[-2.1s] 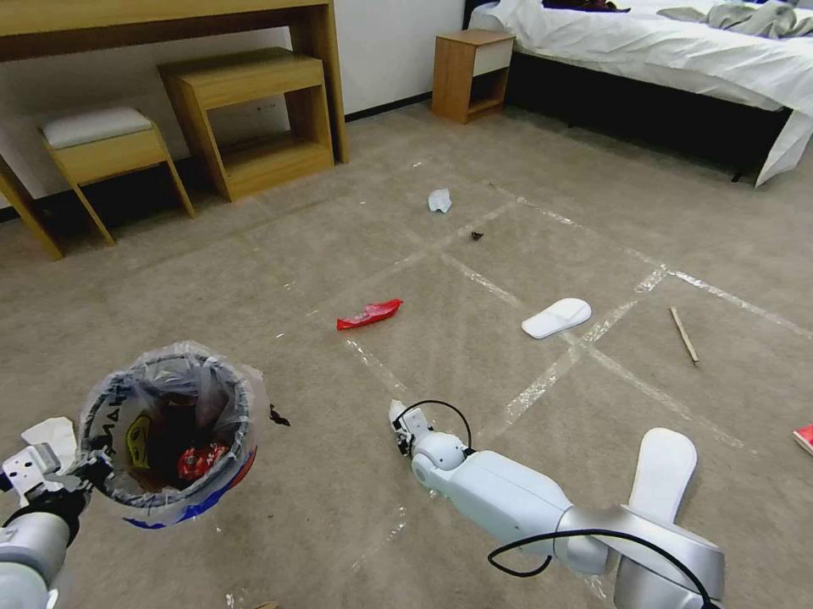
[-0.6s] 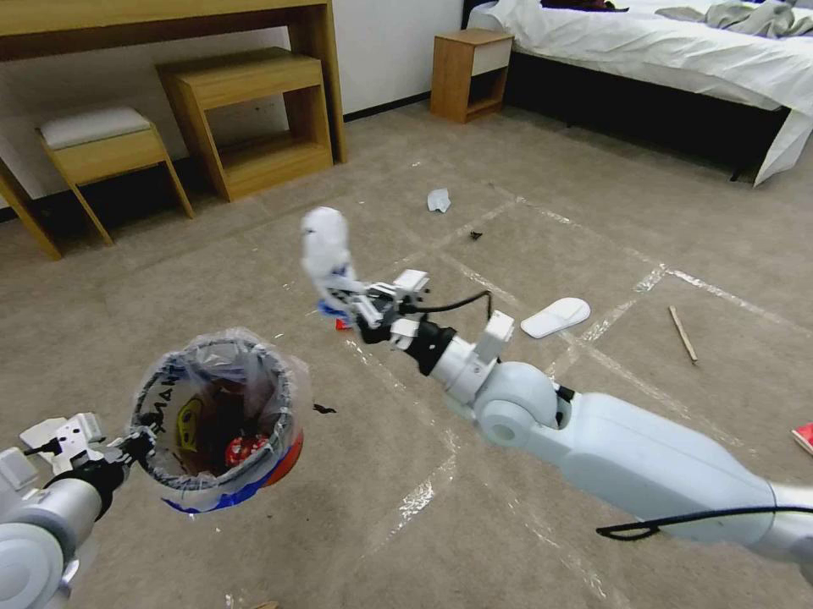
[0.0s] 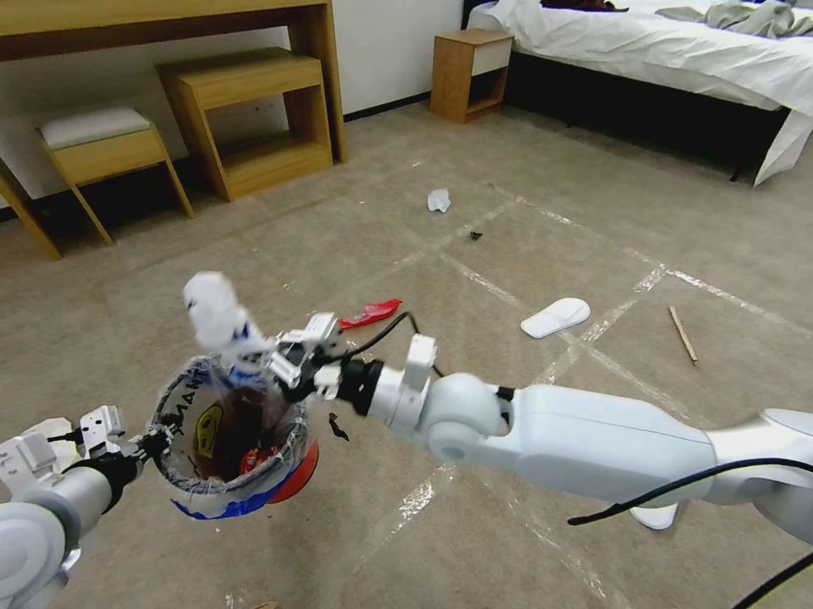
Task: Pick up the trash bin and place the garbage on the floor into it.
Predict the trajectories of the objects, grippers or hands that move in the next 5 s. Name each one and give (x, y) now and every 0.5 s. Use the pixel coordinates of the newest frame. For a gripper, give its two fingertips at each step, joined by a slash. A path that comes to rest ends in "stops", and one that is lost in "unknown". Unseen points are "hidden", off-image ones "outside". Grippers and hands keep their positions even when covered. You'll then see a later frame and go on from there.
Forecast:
trash bin with plastic liner: (234, 431) (236, 431) (238, 430) (239, 428) (240, 427) (239, 428) (238, 430) (235, 429) (221, 415) (202, 415) (195, 417)
crumpled white and blue wrapper: (226, 326) (203, 361) (179, 396) (200, 387) (223, 387) (230, 437) (228, 464) (225, 464) (212, 453) (195, 455) (188, 458)
robot's left gripper: (179, 424)/(180, 423) (179, 427)/(179, 426) (182, 423)/(183, 423) (185, 422)/(186, 421) (183, 421)/(184, 420) (181, 422)/(182, 422) (181, 425)/(182, 425) (176, 428)/(177, 427) (159, 417)/(160, 417) (141, 418)/(141, 418) (127, 420)/(128, 419)
robot's right gripper: (226, 341)/(225, 342) (204, 399)/(203, 400) (190, 408)/(189, 409) (202, 394)/(202, 396) (234, 374)/(215, 406) (245, 365)/(211, 425) (230, 367)/(194, 430) (178, 234)/(113, 292) (442, 57)/(386, 65) (726, 106)/(664, 97) (706, 254)/(639, 245)

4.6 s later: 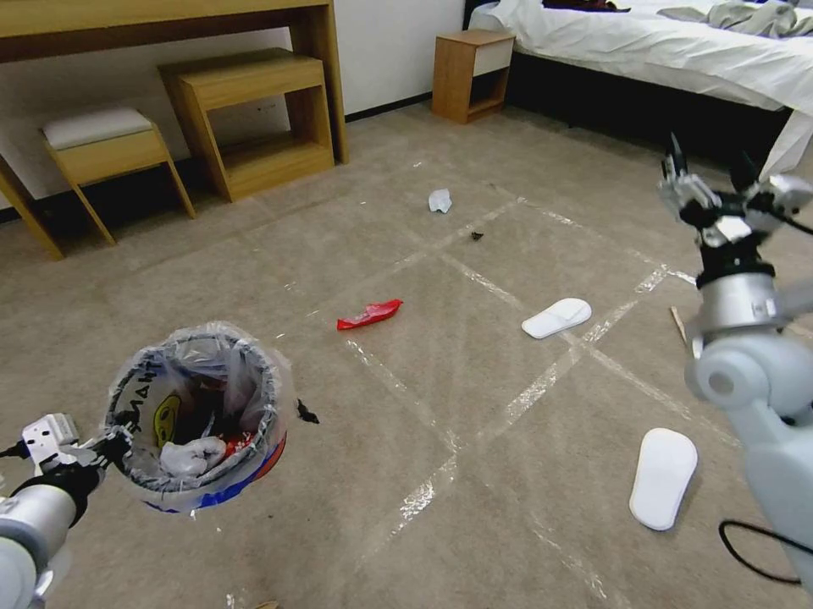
trash bin with plastic liner: (198, 416) (194, 418) (189, 419) (186, 420) (185, 421) stops
crumpled white and blue wrapper: (192, 457) (187, 458) (183, 459) (180, 459) stops
long red wrapper: (370, 315) (370, 315) (370, 315) (369, 324) (366, 348) (365, 376) (364, 404) (363, 411) (362, 423) (361, 449) (361, 461)
white slipper: (556, 317) (556, 317) (556, 317) (560, 327) (568, 350) (579, 378) (590, 406) (592, 412) (598, 425) (610, 451) (616, 462)
robot's left gripper: (136, 420)/(136, 419) (125, 420)/(126, 419) (123, 424)/(123, 423) (123, 427)/(124, 427) (121, 428)/(122, 427) stops
robot's right gripper: (739, 143)/(675, 131) (685, 278)/(619, 272) (643, 328)/(578, 329) (627, 337)/(569, 339) (620, 337)/(563, 338) (620, 334)/(563, 335) (617, 331)/(556, 333) (610, 333)/(552, 335) (599, 335)/(542, 338) (596, 332)/(539, 336) (591, 330)/(535, 334)

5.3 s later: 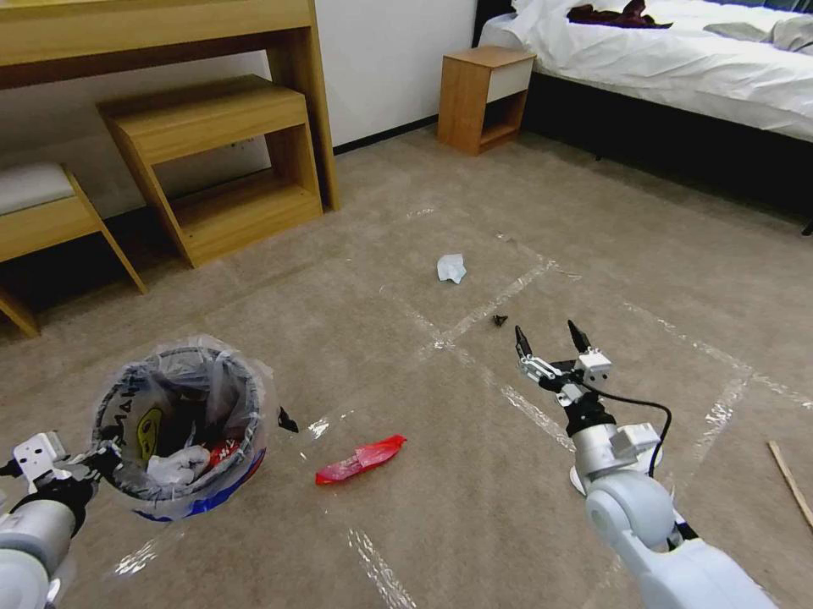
robot's right gripper: (573, 324)/(521, 329) (497, 340)/(451, 350) (387, 378)/(345, 407) (363, 396)/(326, 435) (365, 401)/(333, 441) (385, 418)/(357, 460) (389, 425)/(365, 469) (394, 420)/(374, 463) (358, 422)/(351, 470) (360, 402)/(368, 446) (363, 412)/(377, 454)

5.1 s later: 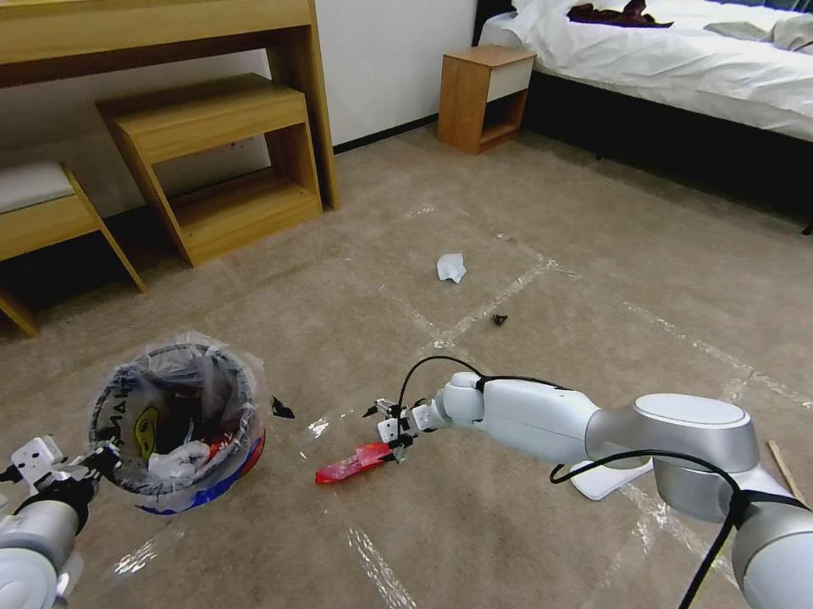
trash bin with plastic liner: (178, 422) (179, 424) (178, 425) (179, 425) (178, 426) (176, 427) (178, 432) (182, 436) (185, 436) (195, 432) (202, 429)
crumpled white and blue wrapper: (178, 461) (180, 462) (178, 463) (179, 463) (178, 464) (176, 465) (177, 470) (180, 474) (183, 474) (192, 470) (198, 467)
long red wrapper: (361, 461) (361, 461) (361, 461) (359, 461) (356, 453) (351, 439) (343, 403) (338, 362) (333, 313) (278, 262) (214, 276)
robot's left gripper: (117, 435)/(118, 434) (120, 436)/(120, 436) (117, 438)/(117, 437) (118, 437)/(118, 437) (117, 439)/(118, 439) (116, 440)/(117, 439) (117, 445)/(118, 445) (118, 446)/(119, 445) (127, 444)/(128, 443) (136, 437)/(137, 436) (139, 434)/(140, 434)
robot's right gripper: (365, 414)/(379, 457) (375, 420)/(390, 461) (373, 425)/(387, 463) (377, 438)/(384, 460) (378, 446)/(382, 458) (377, 446)/(377, 446) (367, 407)/(367, 408) (362, 374)/(362, 374) (367, 327)/(367, 328) (322, 284)/(322, 284) (196, 312)/(196, 313)

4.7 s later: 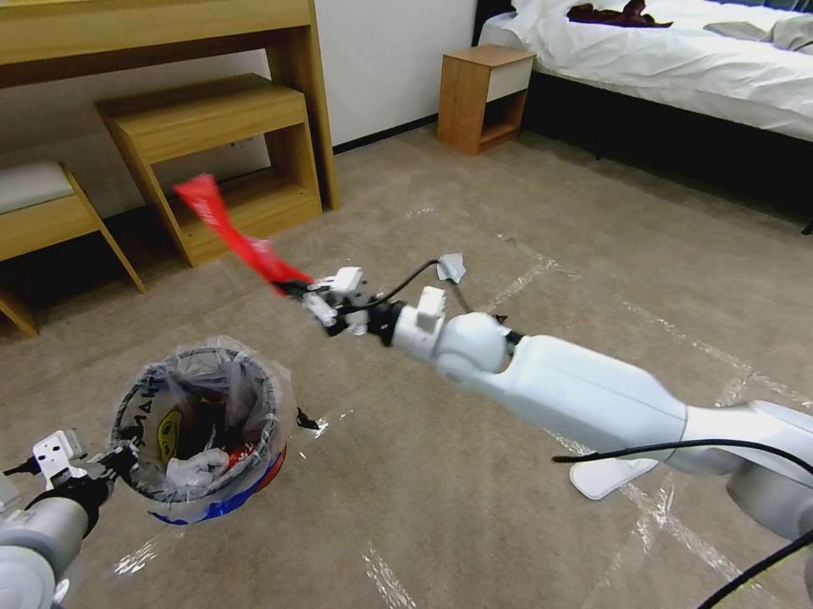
trash bin with plastic liner: (201, 430) (202, 428) (204, 425) (203, 428) (202, 428) (201, 424) (202, 424) (201, 424) (198, 423) (190, 422) (183, 420)
crumpled white and blue wrapper: (197, 468) (199, 466) (200, 465) (197, 467) (196, 467) (197, 463) (194, 463) (194, 464) (190, 464) (183, 463) (176, 462)
long red wrapper: (244, 242) (194, 298) (145, 354) (149, 373) (147, 378) (148, 389) (176, 428) (177, 428) (179, 429) (172, 428) (164, 428)
robot's left gripper: (139, 435)/(140, 435) (140, 433)/(141, 432) (141, 431)/(142, 430) (141, 430)/(142, 430) (141, 429)/(142, 429) (139, 428)/(140, 428) (139, 428)/(140, 427) (139, 429)/(140, 429) (136, 429)/(137, 428) (126, 426)/(127, 425) (114, 423)/(115, 423)
robot's right gripper: (292, 281)/(291, 281) (168, 337)/(167, 337) (161, 389)/(160, 389) (191, 406)/(191, 406) (189, 411)/(189, 412) (189, 409)/(185, 417) (196, 391)/(176, 434) (204, 376)/(175, 438) (202, 186)/(146, 230) (399, 48)/(345, 57) (643, 132)/(588, 136)

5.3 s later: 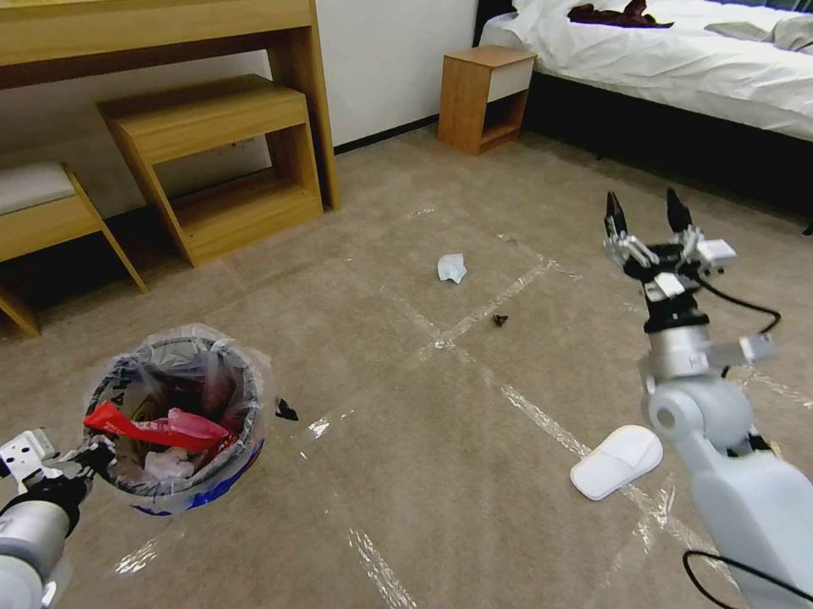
trash bin with plastic liner: (178, 419) (177, 418) (179, 417) (179, 420) (176, 423) (174, 425) (171, 425) (170, 425) (173, 426) (170, 430) (168, 433)
crumpled white and blue wrapper: (171, 462) (170, 461) (171, 461) (171, 463) (170, 466) (168, 468) (166, 468) (165, 468) (168, 469) (166, 473) (163, 476)
long red wrapper: (160, 428) (160, 426) (161, 425) (161, 429) (159, 432) (156, 434) (155, 434) (152, 434) (156, 435) (154, 439) (152, 442)
robot's left gripper: (113, 427)/(114, 427) (111, 427)/(112, 426) (113, 426)/(114, 426) (113, 428)/(114, 428) (113, 433)/(114, 432) (109, 435)/(110, 435) (107, 436)/(108, 435) (105, 436)/(106, 435) (108, 437)/(109, 437) (105, 442)/(105, 441) (101, 448)/(102, 447)
robot's right gripper: (672, 188)/(612, 191) (687, 263)/(624, 266) (670, 278)/(610, 276) (676, 336)/(633, 311) (672, 439)/(635, 403) (646, 473)/(615, 438) (630, 471)/(604, 440) (627, 464)/(604, 438) (637, 461)/(614, 435) (628, 452)/(616, 440) (627, 450)/(627, 450)

